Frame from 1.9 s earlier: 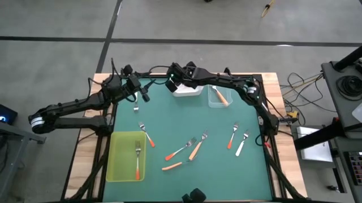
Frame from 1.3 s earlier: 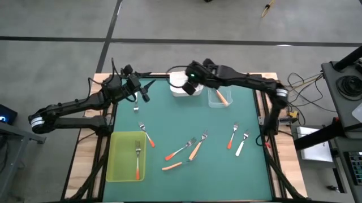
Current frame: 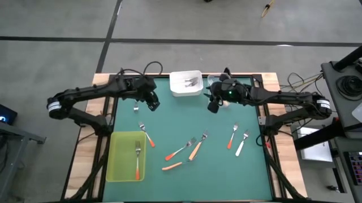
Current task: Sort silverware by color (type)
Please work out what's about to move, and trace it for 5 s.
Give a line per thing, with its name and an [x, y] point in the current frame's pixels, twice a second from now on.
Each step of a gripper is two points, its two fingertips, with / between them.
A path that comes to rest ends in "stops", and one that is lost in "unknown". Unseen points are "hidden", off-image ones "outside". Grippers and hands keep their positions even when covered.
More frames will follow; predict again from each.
robot's left gripper: [152, 95]/[156, 99] [154, 97]/[158, 101] [156, 96]/[159, 101] [160, 102]/[162, 107] [169, 118]/[171, 124] [169, 126]/[171, 132] [168, 131]/[169, 138] [165, 130]/[166, 136] [163, 117]/[165, 123] [163, 114]/[164, 120] [161, 114]/[162, 120]
robot's right gripper: [204, 93]/[206, 89] [207, 103]/[209, 99] [212, 112]/[215, 109] [218, 125]/[221, 123] [221, 135]/[224, 131] [225, 141]/[229, 138] [231, 147]/[235, 144] [233, 143]/[237, 140] [230, 138]/[235, 136] [229, 136]/[235, 134] [230, 133]/[236, 132]

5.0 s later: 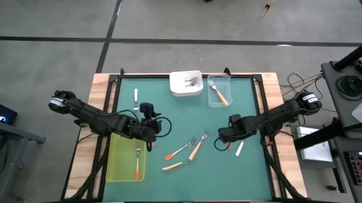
orange-handled fork: [232, 136] [232, 136] [232, 136] [231, 135] [225, 126] [213, 115] [198, 114] [195, 113] stops
robot's left gripper: [161, 114]/[162, 120] [160, 107]/[161, 113] [160, 105]/[161, 111] [160, 105]/[161, 111] [165, 109]/[166, 115] [174, 111]/[177, 117] [180, 106]/[183, 112] [190, 104]/[194, 110] [191, 105]/[193, 109] [191, 106]/[191, 106] [191, 106]/[191, 106]
robot's right gripper: [230, 133]/[236, 132] [231, 132]/[237, 131] [231, 132]/[235, 132] [231, 131]/[231, 131] [226, 123]/[226, 123] [209, 110]/[209, 110] [196, 111]/[196, 111] [191, 111]/[191, 111] [191, 111]/[191, 111] [190, 111]/[191, 110] [189, 113]/[193, 108]

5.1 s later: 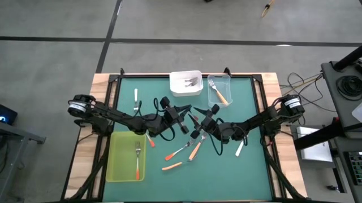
orange-handled fork: [192, 112] [177, 112] [147, 135] [137, 149] [132, 153] [130, 153] [129, 153] [128, 153] [128, 154] [126, 161] [124, 164]
robot's left gripper: [191, 106]/[191, 106] [181, 103]/[181, 103] [151, 119]/[151, 119] [140, 134]/[140, 134] [135, 141]/[135, 141] [133, 141]/[133, 141] [132, 141]/[132, 141] [132, 141]/[132, 141] [132, 141]/[132, 141] [131, 139]/[132, 141] [132, 141]/[134, 144]

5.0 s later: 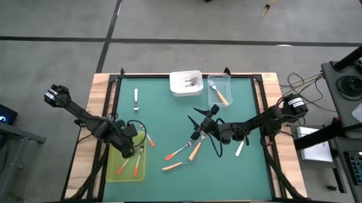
robot's left gripper: [132, 140]/[133, 143] [133, 148]/[134, 151] [132, 148]/[133, 151] [133, 148]/[133, 150] [131, 150]/[131, 150] [136, 155]/[136, 155] [131, 149]/[131, 149] [129, 148]/[129, 148] [136, 155]/[136, 155] [131, 147]/[131, 147] [133, 152]/[133, 152]

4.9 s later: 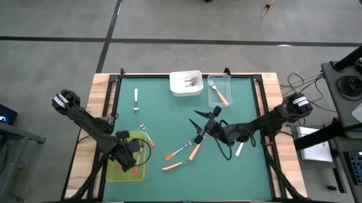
white-handled fork: [242, 143] [242, 143] [242, 143] [242, 143] [242, 143] [242, 143] [242, 143] [242, 143] [242, 143] [237, 141] [229, 139]
robot's left gripper: [132, 151]/[132, 151] [132, 151]/[132, 151] [126, 144]/[126, 144] [139, 147]/[139, 147] [156, 130]/[156, 130] [169, 112]/[169, 112] [171, 106]/[171, 106] [169, 100]/[169, 100] stops
robot's right gripper: [189, 118]/[194, 111] [190, 121]/[194, 114] [190, 120]/[194, 113] [194, 120]/[199, 113] [210, 116]/[215, 111] [222, 132]/[228, 129] [238, 140]/[245, 138] [241, 140]/[248, 140] [241, 140]/[245, 140] [236, 137]/[236, 137] [226, 133]/[227, 133]

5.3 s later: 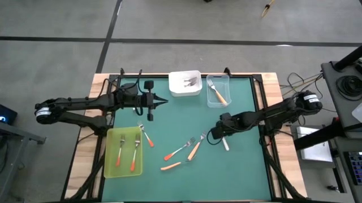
white-handled fork: [223, 138] [223, 138] [223, 138] [223, 137] [222, 136] [214, 121] [203, 101] [203, 90] [200, 87] stops
robot's left gripper: [168, 101]/[168, 101] [168, 101]/[168, 101] [168, 101]/[168, 101] [168, 101]/[168, 101] [168, 100]/[168, 100] [169, 98]/[169, 98] [171, 94]/[171, 94] [179, 90]/[179, 92] [189, 84]/[191, 92] [196, 82]/[197, 90] [196, 85]/[196, 86]
robot's right gripper: [220, 132]/[220, 132] [218, 133]/[221, 132] [218, 134]/[223, 132] [217, 136]/[219, 133] [218, 134]/[219, 133] [214, 130]/[214, 130] [200, 99]/[200, 99] [197, 83]/[197, 83] [194, 82]/[194, 81] stops

